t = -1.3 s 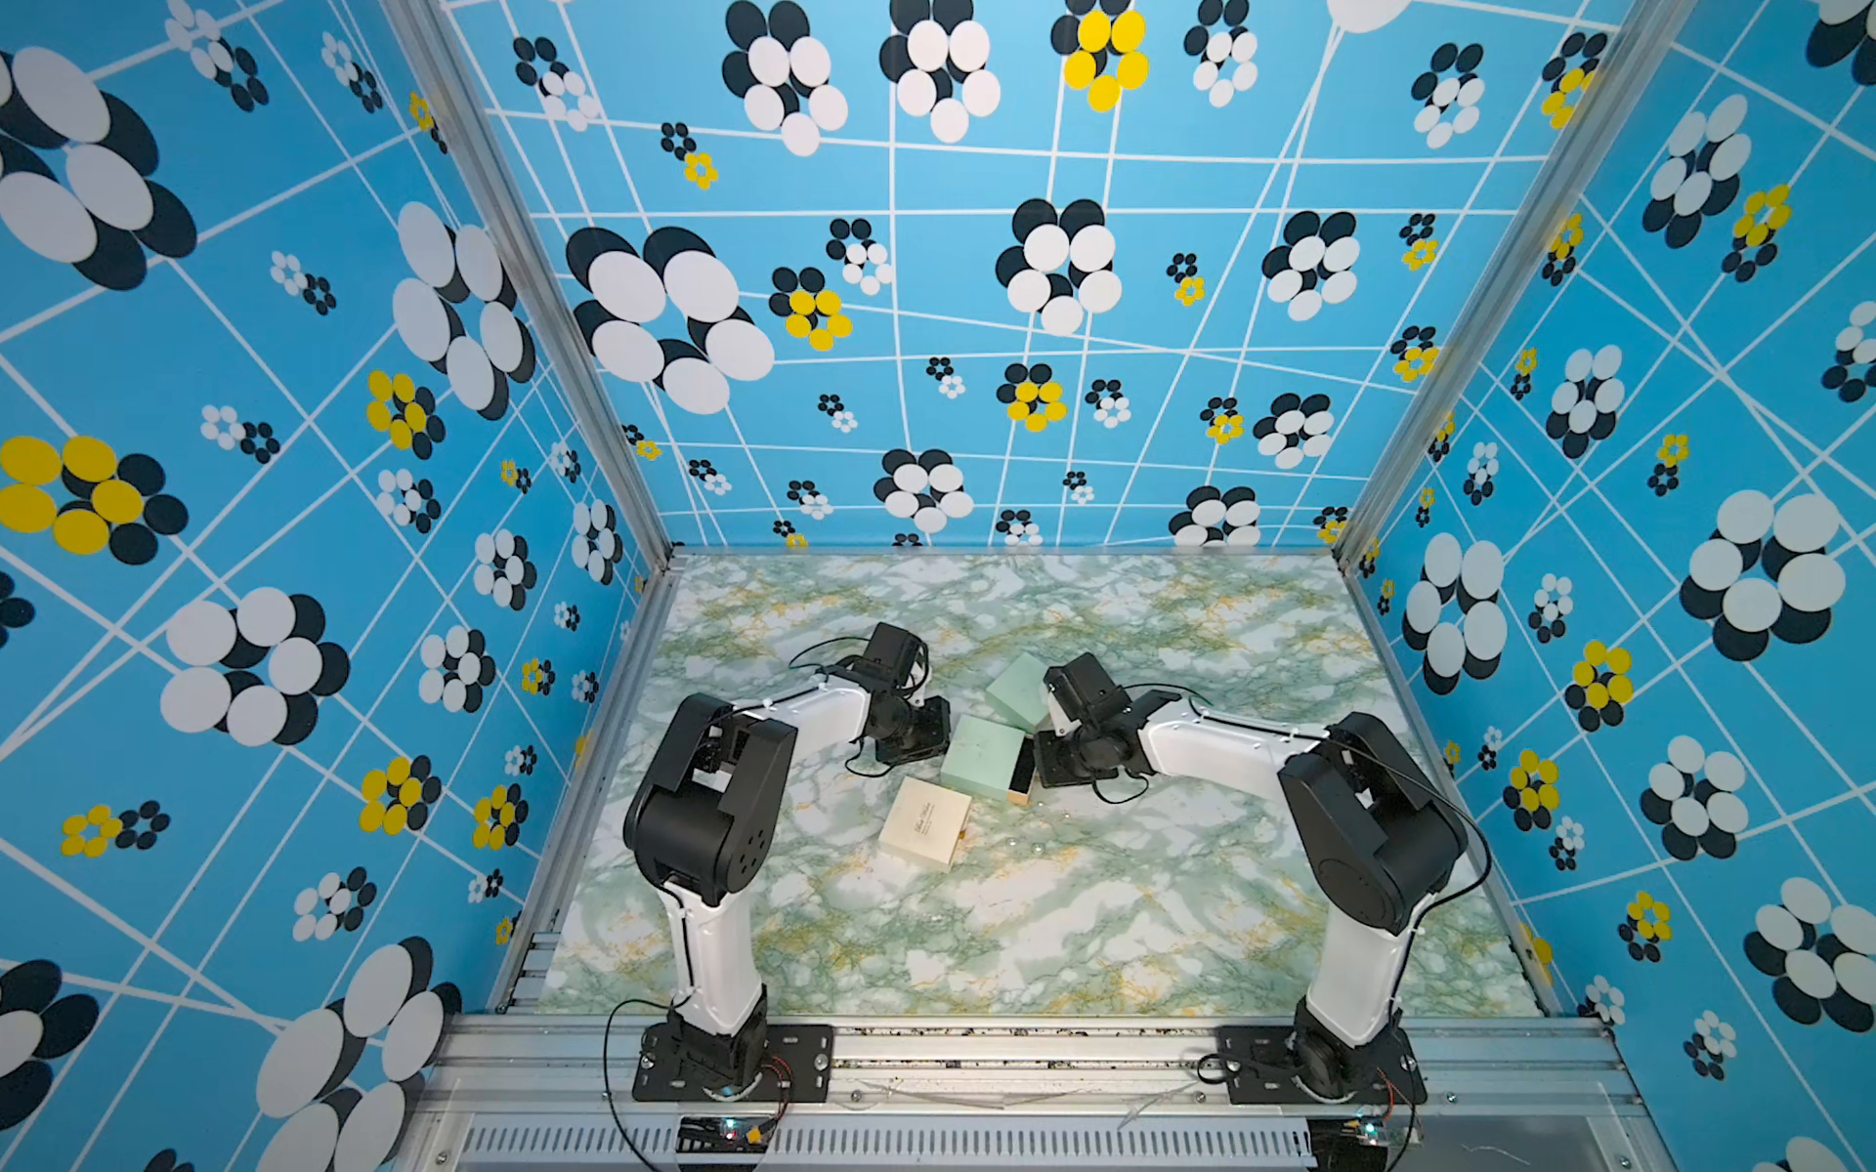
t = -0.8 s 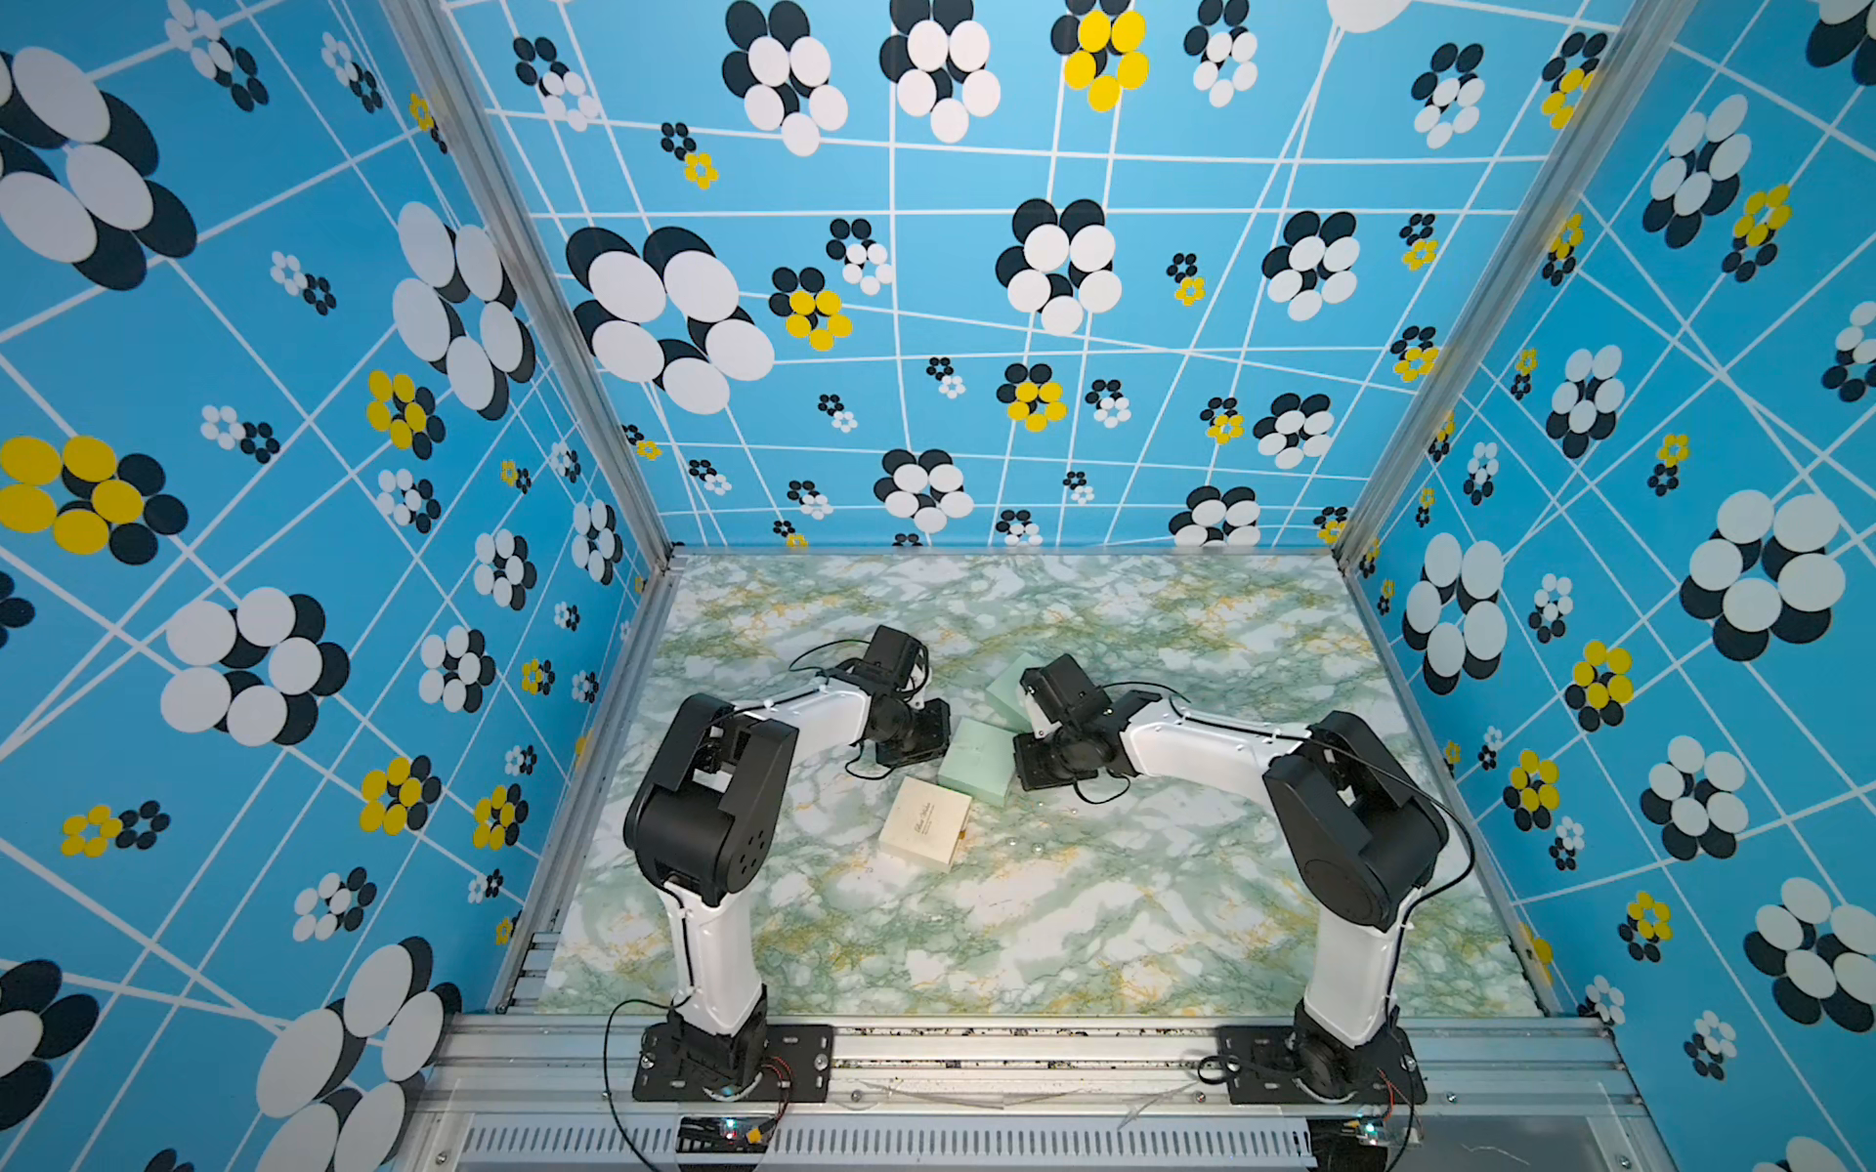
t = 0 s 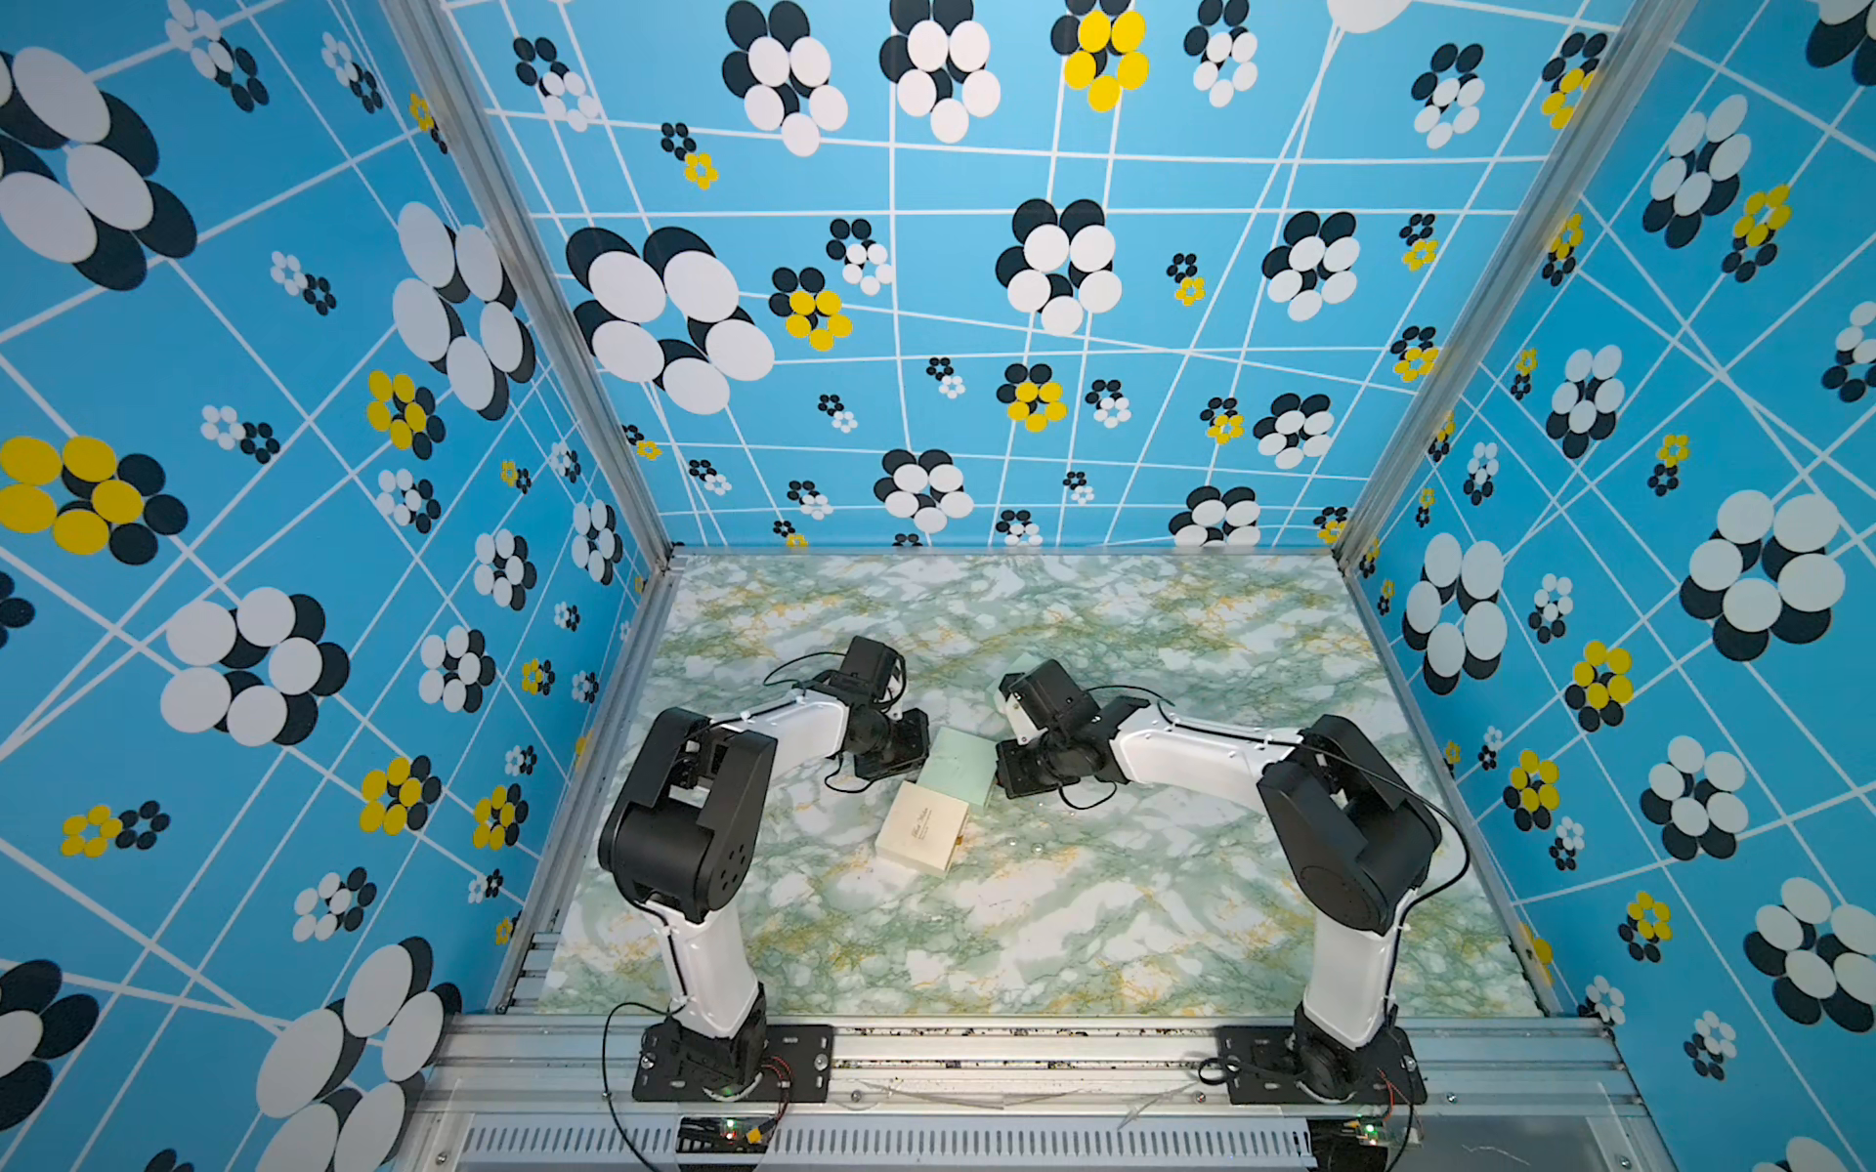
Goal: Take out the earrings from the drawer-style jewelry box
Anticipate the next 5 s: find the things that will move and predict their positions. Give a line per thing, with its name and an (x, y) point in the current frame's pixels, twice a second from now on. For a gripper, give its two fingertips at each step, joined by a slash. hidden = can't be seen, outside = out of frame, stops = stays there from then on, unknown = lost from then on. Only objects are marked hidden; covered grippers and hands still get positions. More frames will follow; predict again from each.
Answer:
mint green jewelry box: (1029, 691) (1029, 691) (1029, 691) (1029, 691) (1029, 691) (1029, 691) (1026, 694) (1014, 712) (1012, 729) stops
robot's left gripper: (928, 760)/(928, 760) (915, 761)/(915, 761) (900, 722)/(901, 722) (961, 677)/(961, 677) (983, 667)/(983, 667) (989, 676)/(989, 675) (992, 668)/(993, 668) (991, 686)/(991, 685) (982, 716)/(982, 715) (978, 698)/(979, 698) (1006, 704)/(1006, 704)
robot's right gripper: (997, 780)/(1004, 779) (986, 789)/(992, 787) (1019, 738)/(1026, 735) (1061, 650)/(1072, 650) (1060, 632)/(1072, 633) (1050, 644)/(1061, 645) (1045, 663)/(1055, 664) (1038, 688)/(1047, 689) (1017, 697)/(1027, 698) (1028, 671)/(1038, 671) (1062, 718)/(1073, 719)

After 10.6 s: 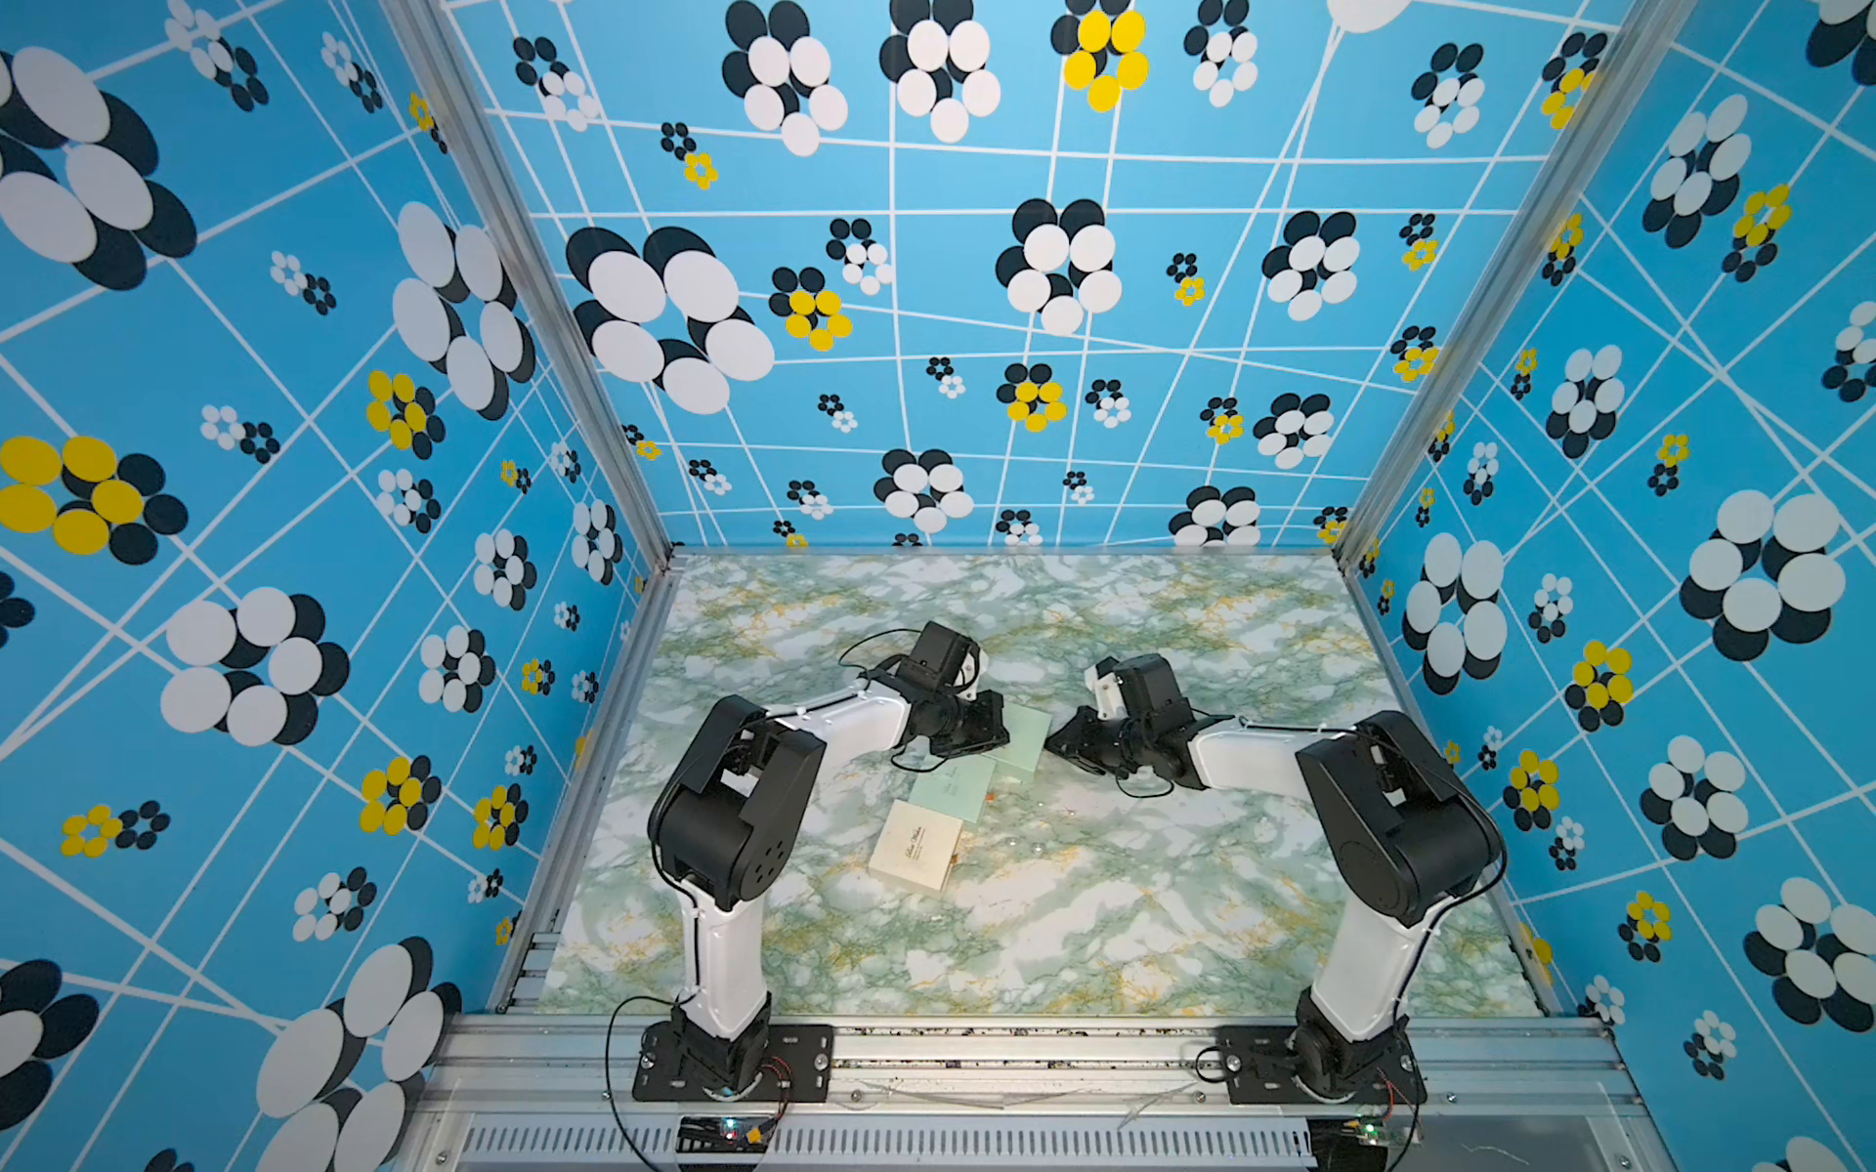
robot's right gripper: (1046, 744)/(1051, 747) (1046, 745)/(1047, 746) (1047, 749)/(1048, 749) (1056, 753)/(1057, 753) (1063, 755)/(1063, 756) (1063, 756)/(1064, 756) (1071, 756)/(1072, 757) (1084, 762)/(1085, 762) (1102, 769)/(1103, 769) (1086, 763)/(1092, 764) (1083, 764)/(1089, 766)

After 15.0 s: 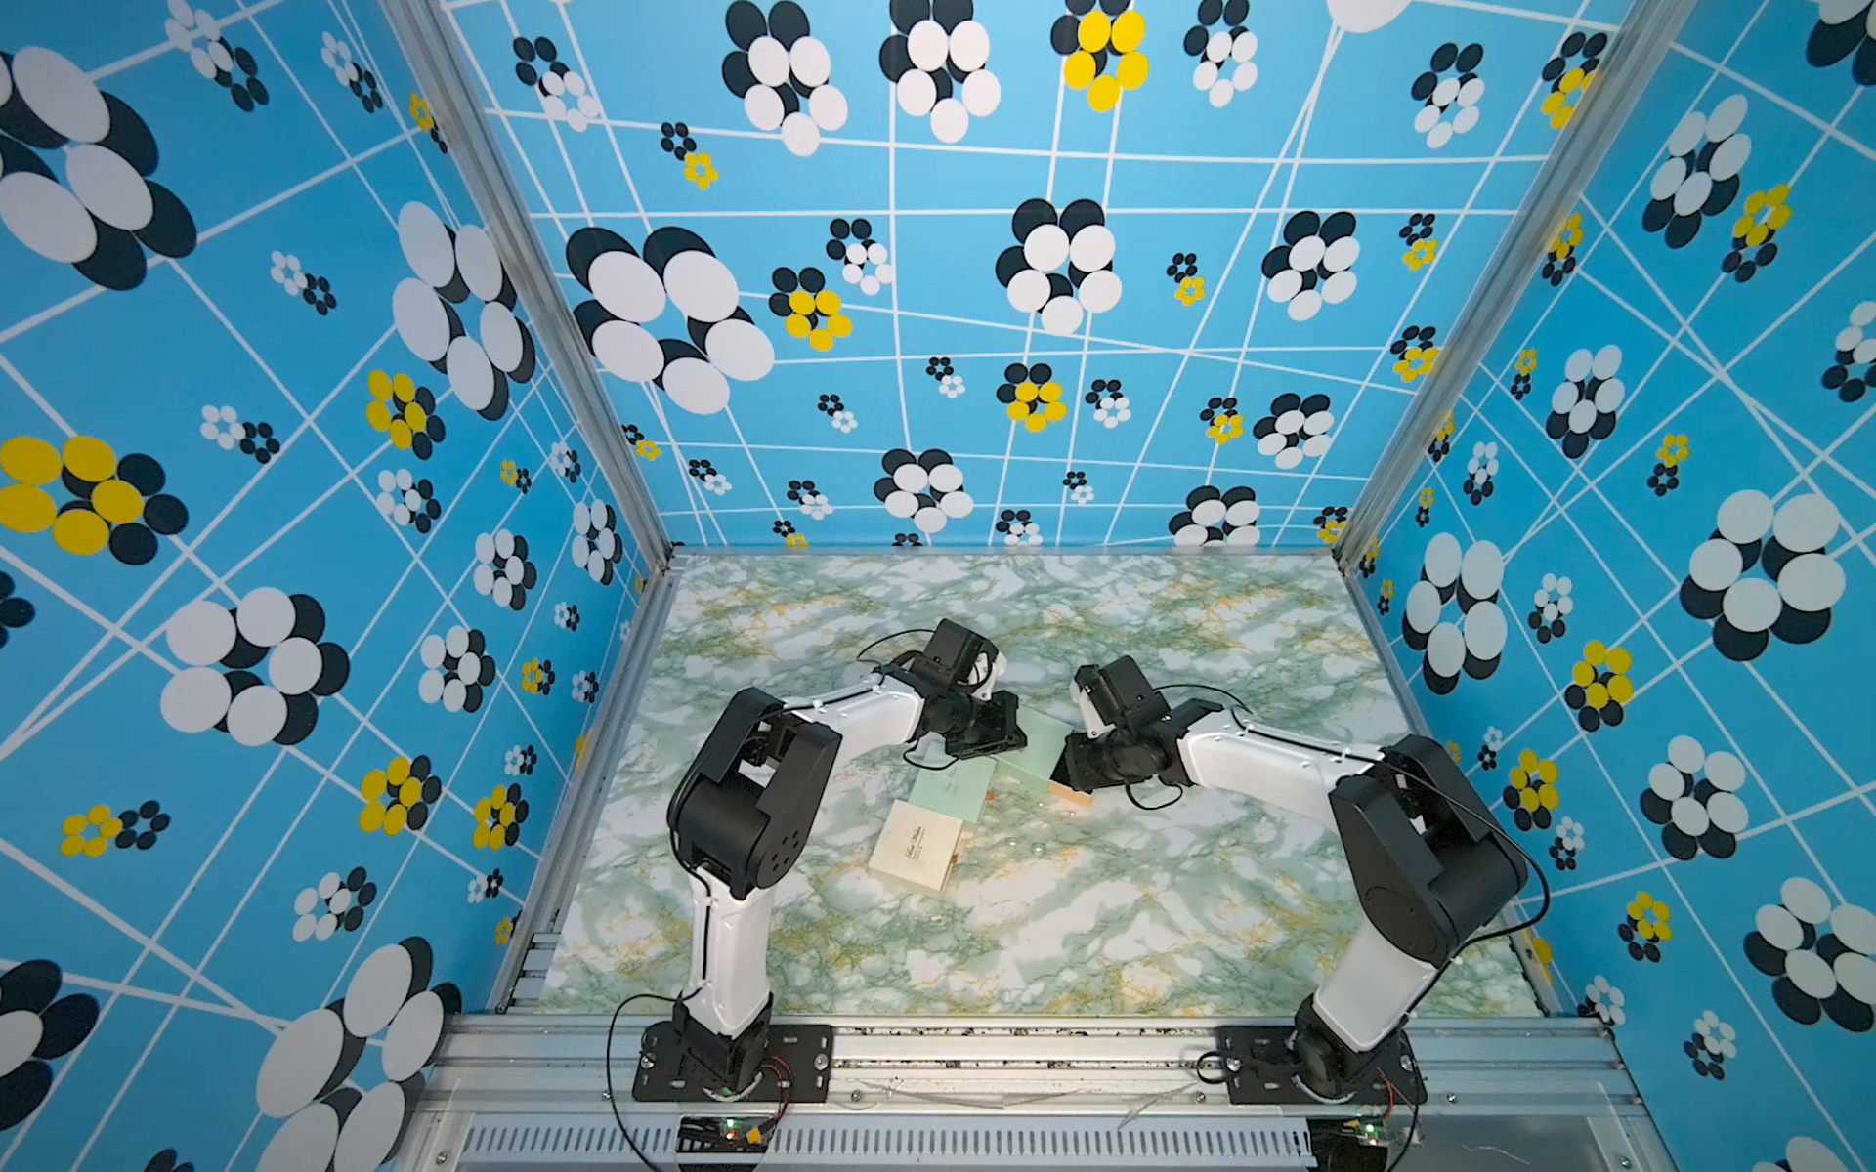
robot's right gripper: (1074, 768)/(1077, 767) (1077, 764)/(1080, 764) (1087, 752)/(1090, 751) (1109, 757)/(1111, 757) (1122, 797)/(1125, 797) (1117, 796)/(1131, 797) (1096, 735)/(1111, 736) (1077, 738)/(1090, 739) stops

